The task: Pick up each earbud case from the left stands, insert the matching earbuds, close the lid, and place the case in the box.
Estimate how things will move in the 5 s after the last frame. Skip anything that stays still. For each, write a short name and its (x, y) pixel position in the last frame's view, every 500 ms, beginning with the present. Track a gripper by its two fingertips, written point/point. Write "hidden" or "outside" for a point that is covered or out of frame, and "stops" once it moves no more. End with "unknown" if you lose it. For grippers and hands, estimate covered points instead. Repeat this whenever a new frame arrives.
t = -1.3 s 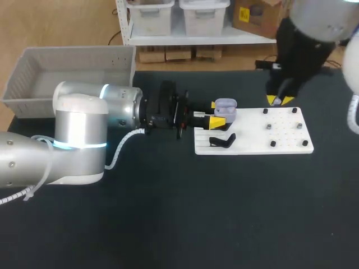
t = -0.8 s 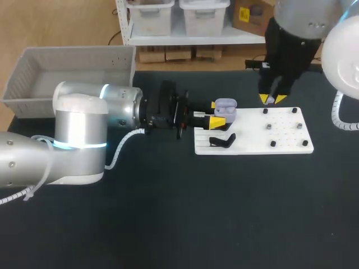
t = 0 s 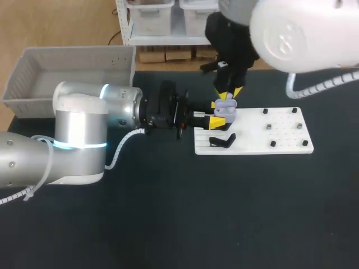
lavender earbud: (229, 97) (220, 103) (222, 104) (223, 105) (223, 105) (221, 105) (221, 106) (221, 107) stops
robot's right gripper: (225, 98)/(231, 96) (216, 105)/(221, 103) (217, 106)/(223, 104) (219, 107)/(225, 105) (219, 107)/(224, 105) (217, 106)/(223, 104) (217, 109)/(223, 106) (213, 108)/(224, 104) (205, 94)/(238, 84) (226, 80)/(264, 78) (225, 99)/(262, 96)

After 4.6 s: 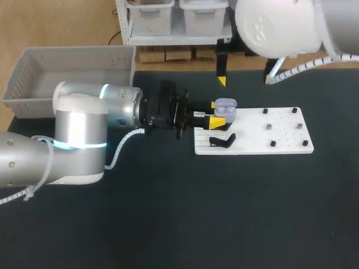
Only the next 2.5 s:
lavender earbud case: (225, 111) (225, 112) (225, 114) (191, 97) (157, 81) (137, 71)
robot's left gripper: (225, 112)/(225, 120) (225, 112)/(225, 120) (225, 112)/(225, 120) (199, 94)/(200, 100) (153, 77)/(156, 83) (111, 64)/(115, 70)
robot's right gripper: (227, 83)/(265, 82) (225, 101)/(262, 98) (232, 86)/(273, 82) (243, 86)/(285, 80) (252, 93)/(293, 88) (253, 93)/(293, 88)

